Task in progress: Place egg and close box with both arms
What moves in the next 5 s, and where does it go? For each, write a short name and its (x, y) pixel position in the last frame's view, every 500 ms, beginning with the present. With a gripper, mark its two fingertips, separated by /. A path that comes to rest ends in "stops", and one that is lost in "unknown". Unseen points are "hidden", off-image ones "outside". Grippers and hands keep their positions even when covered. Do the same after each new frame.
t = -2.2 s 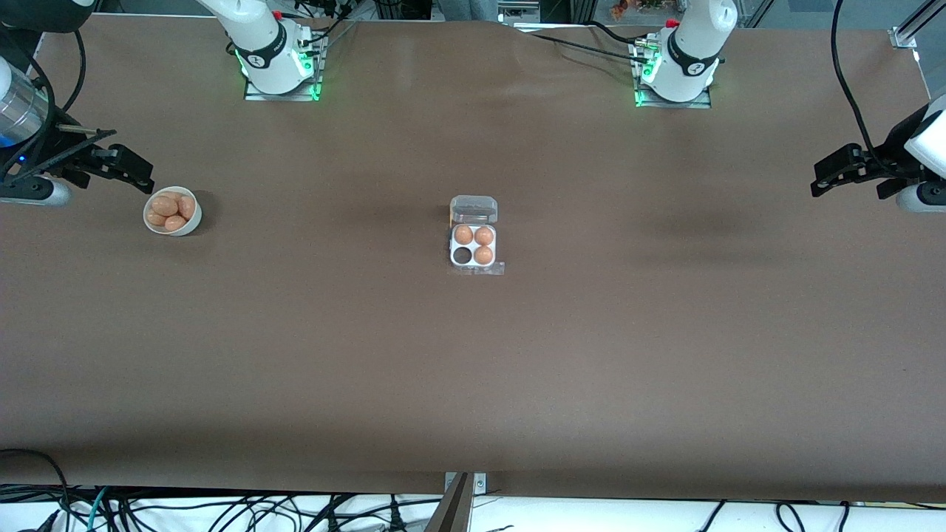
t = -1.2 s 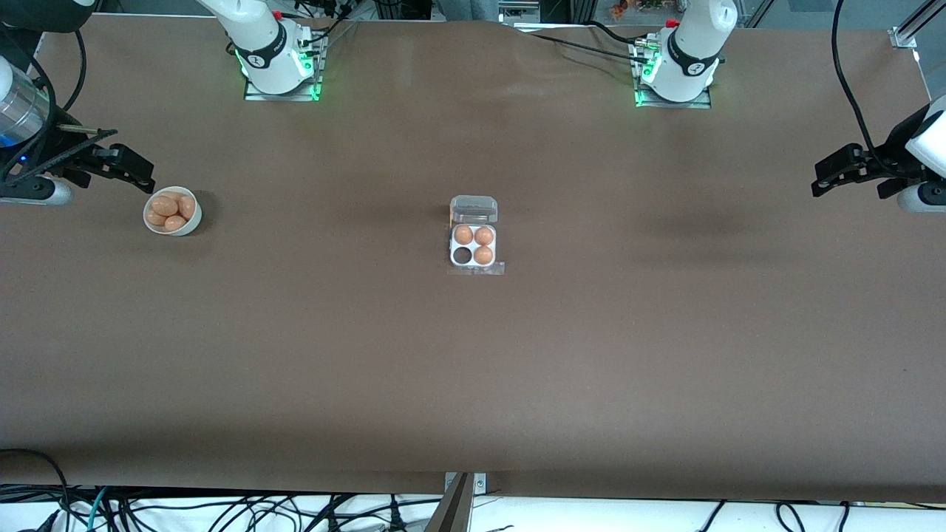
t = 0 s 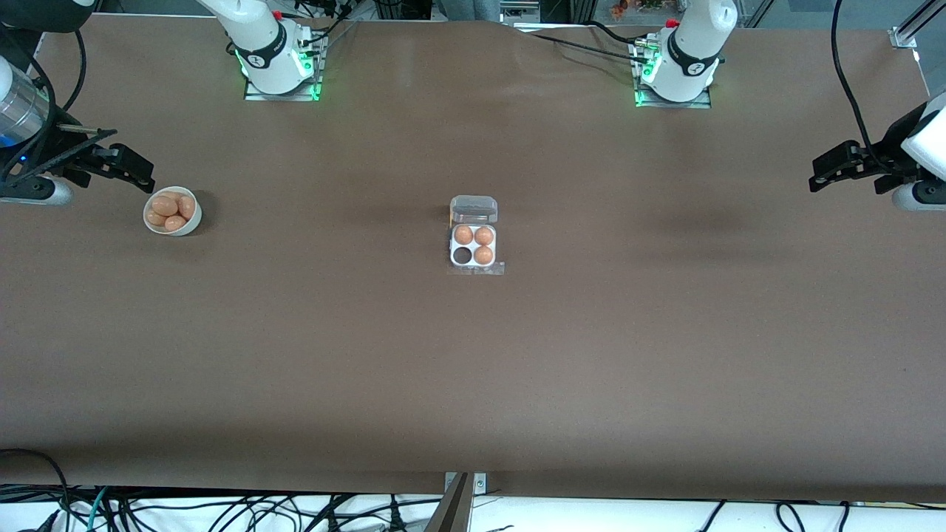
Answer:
robot's right gripper: (90, 183)/(149, 188) (90, 183)/(149, 188) (97, 182)/(154, 187) (93, 208)/(140, 209) (113, 210)/(154, 207) (129, 203)/(168, 201) (138, 203)/(176, 201) (146, 206)/(177, 205) (151, 207)/(177, 207) (155, 208)/(174, 207) (151, 212)/(170, 211)

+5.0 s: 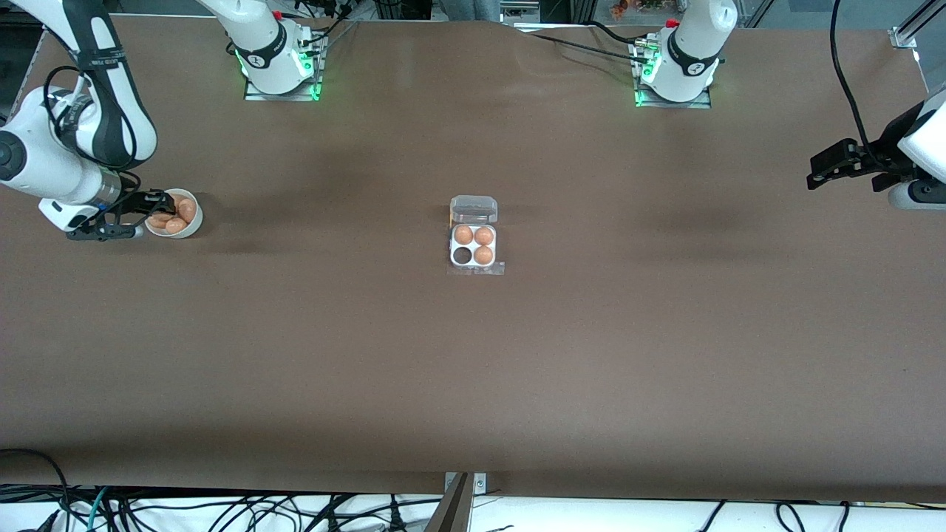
brown egg: (163, 211) (176, 223) hidden hidden hidden (463, 253) stops
robot's left gripper: (812, 183)/(873, 184) (812, 183)/(873, 184) (812, 182)/(872, 183) (812, 182)/(872, 183) (812, 182)/(872, 183) (812, 182)/(872, 183) (812, 182)/(872, 183) (812, 182)/(872, 183) (781, 178)/(834, 183) (664, 172)/(683, 172) (578, 159)/(583, 159)
robot's right gripper: (151, 212)/(170, 211) (166, 222)/(189, 222) (294, 239)/(316, 242) (399, 241)/(419, 246) (441, 242)/(460, 247) (452, 243)/(471, 248) (450, 245)/(474, 251) (443, 249)/(480, 259) (406, 274)/(444, 289) (352, 281)/(392, 296) (255, 264)/(302, 272)

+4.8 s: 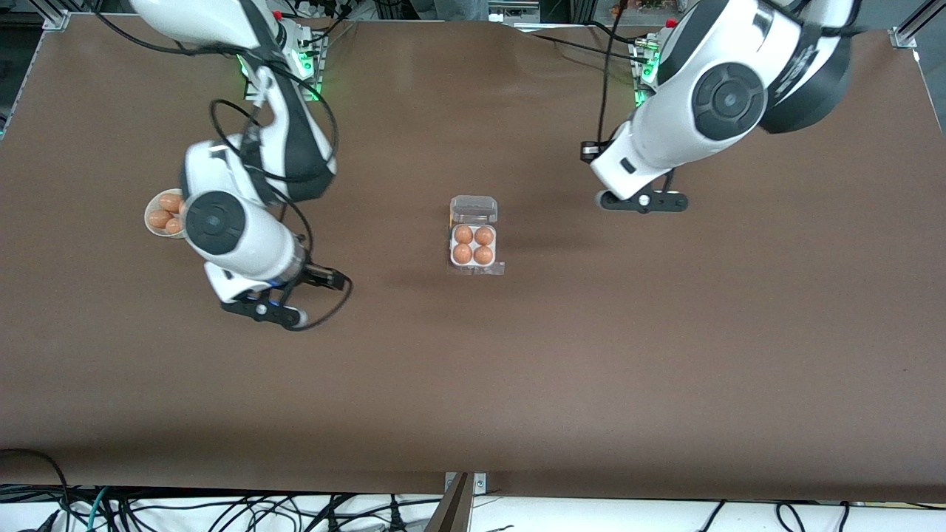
clear plastic egg box lid: (473, 210) (473, 210) (473, 210) (473, 211) (473, 211) (473, 221) (473, 232) (473, 242) stops
robot's left gripper: (603, 162)/(611, 163) (549, 161)/(551, 162) (494, 173)/(495, 173) (486, 177)/(488, 177) (484, 183)/(486, 183) (483, 205)/(485, 205) (487, 229)/(496, 229) (577, 289)/(623, 281) (678, 300)/(734, 292) (791, 302)/(849, 293) (813, 255)/(869, 250)
robot's right gripper: (291, 274)/(335, 286) (190, 248)/(241, 252) (73, 183)/(132, 190) (45, 170)/(106, 178) (50, 177)/(108, 186) (60, 185)/(117, 193) stops

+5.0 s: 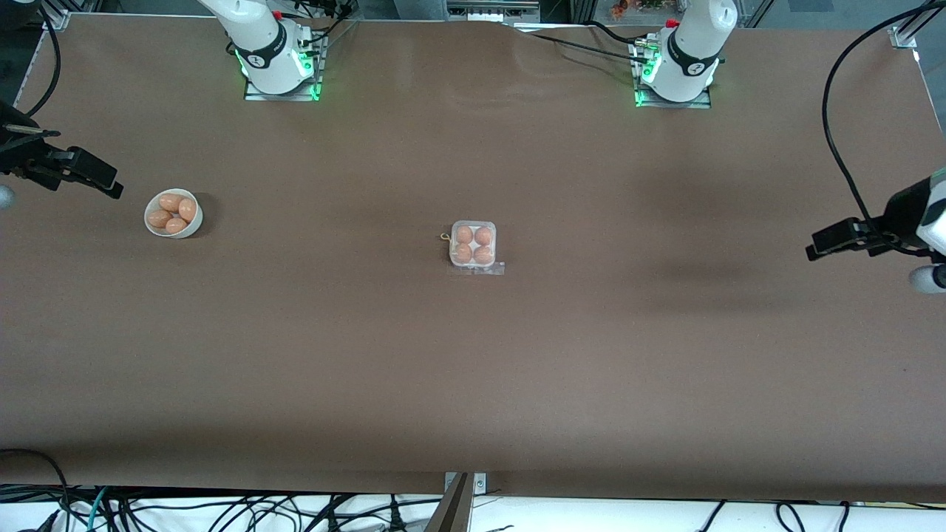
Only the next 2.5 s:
robot's left gripper: (813, 255)/(869, 250) (794, 217)/(848, 215) (796, 210)/(855, 208) stops

